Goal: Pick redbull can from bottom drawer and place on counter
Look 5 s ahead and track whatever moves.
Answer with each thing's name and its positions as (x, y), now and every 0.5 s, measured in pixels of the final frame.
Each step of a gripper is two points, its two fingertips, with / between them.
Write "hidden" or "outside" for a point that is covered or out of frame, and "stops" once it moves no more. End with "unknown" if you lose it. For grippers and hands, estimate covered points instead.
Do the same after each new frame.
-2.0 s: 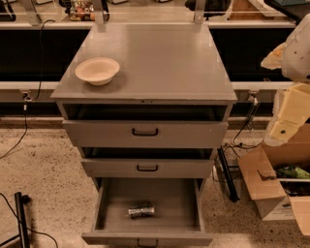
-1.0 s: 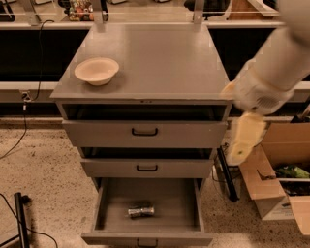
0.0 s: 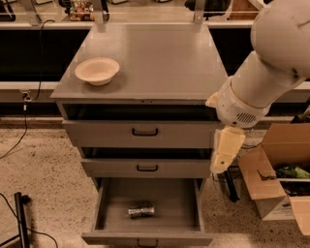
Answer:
robot gripper: (217, 171)/(206, 103) (206, 176)/(199, 109) (195, 181)/(191, 114) (185, 196)/(184, 135) (178, 214)/(182, 157) (174, 212)/(178, 155) (168, 211)/(169, 157) (159, 213)/(156, 162) (156, 216)/(153, 165) (154, 219)/(150, 171) (154, 226)/(150, 179)

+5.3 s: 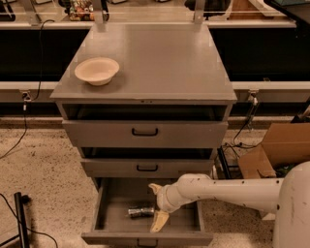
robot gripper: (154, 231)/(149, 185) (153, 234)/(148, 190) (151, 236)/(149, 193) (149, 237)/(150, 196) (148, 232)/(149, 200) (148, 232)/(146, 206) (148, 232)/(146, 205) (147, 233)/(147, 202) (146, 234)/(145, 205) (144, 235)/(144, 209) (144, 239)/(144, 207)

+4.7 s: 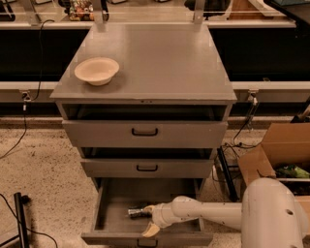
robot gripper: (144, 235)/(143, 210) (145, 239)/(145, 205) (149, 236)/(148, 201) (152, 230)/(150, 197) (155, 223)/(152, 192) (155, 218)/(153, 189) (153, 216)/(150, 189) (151, 217)/(150, 190) (149, 217)/(150, 191) (148, 215)/(149, 198) (148, 214)/(149, 200)

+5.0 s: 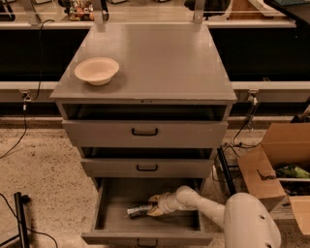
silver and blue Red Bull can: (140, 210) (132, 209) (120, 218) (109, 231) (105, 238) (114, 222) (127, 207) (143, 181) (147, 167) (148, 160) (152, 143)
robot gripper: (148, 214)/(149, 200) (141, 212)/(141, 198) (132, 220)/(128, 205) (123, 231)/(117, 214) (119, 238)/(113, 220) (130, 224)/(124, 206) (142, 212)/(139, 192) (157, 186)/(156, 166) (162, 173)/(161, 152) (163, 166)/(162, 145) (168, 149)/(166, 127)

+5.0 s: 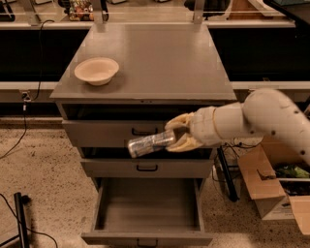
silver and blue Red Bull can: (152, 143) (159, 109) (167, 76) (170, 63) (171, 59) (172, 59) (173, 59) (175, 61) (179, 64) (180, 67) (181, 69)
robot gripper: (168, 149)/(166, 127) (174, 114)/(174, 94) (181, 83)/(184, 63) (181, 72)/(187, 55) (182, 68)/(188, 53) (182, 67)/(190, 53) (183, 67)/(191, 53) (184, 69)/(193, 56) (186, 71)/(196, 61) (188, 73)/(198, 62) (185, 79)/(199, 62)

